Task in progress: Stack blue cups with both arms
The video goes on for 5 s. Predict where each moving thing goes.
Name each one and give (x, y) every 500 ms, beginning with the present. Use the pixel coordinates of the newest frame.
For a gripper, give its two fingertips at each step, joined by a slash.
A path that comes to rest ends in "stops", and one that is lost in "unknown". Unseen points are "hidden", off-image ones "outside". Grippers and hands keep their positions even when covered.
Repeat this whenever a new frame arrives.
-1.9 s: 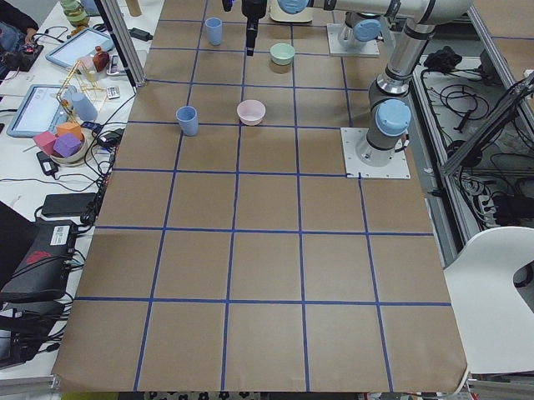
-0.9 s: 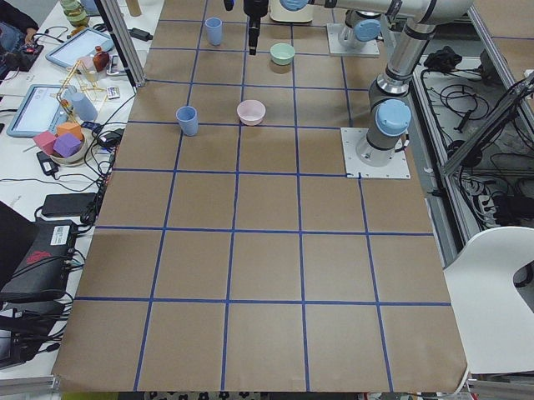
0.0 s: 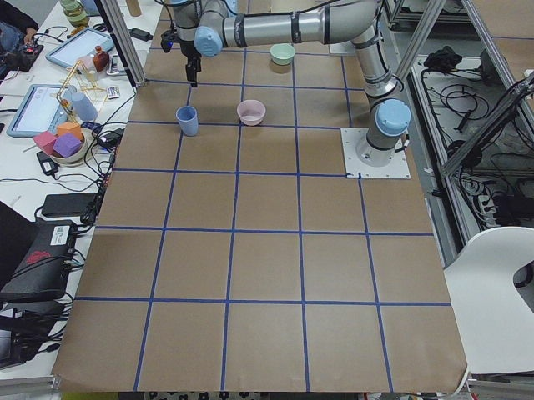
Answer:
blue cup: (188, 121) (188, 121) (191, 115) (205, 93) (218, 71) (238, 71) (240, 72) stops
right gripper: (194, 88)/(194, 82) (189, 104)/(190, 99) (189, 110)/(190, 106) (203, 87)/(203, 83) (216, 63)/(217, 60) (236, 62)/(237, 59) (239, 52)/(239, 48) (242, 43)/(241, 37) (246, 48)/(245, 44) (244, 55)/(245, 52) (244, 56)/(245, 53)

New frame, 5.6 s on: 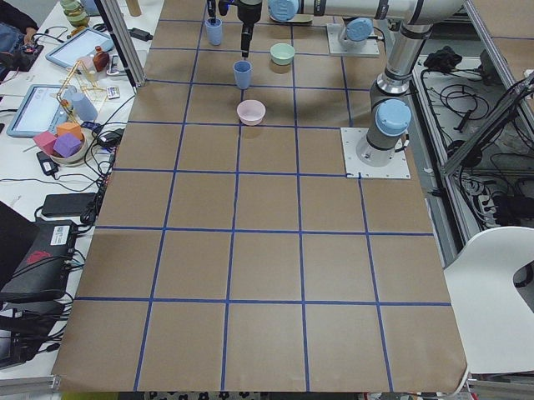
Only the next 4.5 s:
blue cup: (214, 31) (218, 30) (223, 30) (233, 40) (241, 49) (241, 54) (241, 58) (242, 61) (242, 65) (242, 66)
left gripper: (213, 24)/(213, 20) (217, 23)/(217, 20) (222, 22)/(222, 19) (233, 32)/(233, 29) (241, 41)/(241, 39) (241, 45)/(241, 43) outside outside outside outside

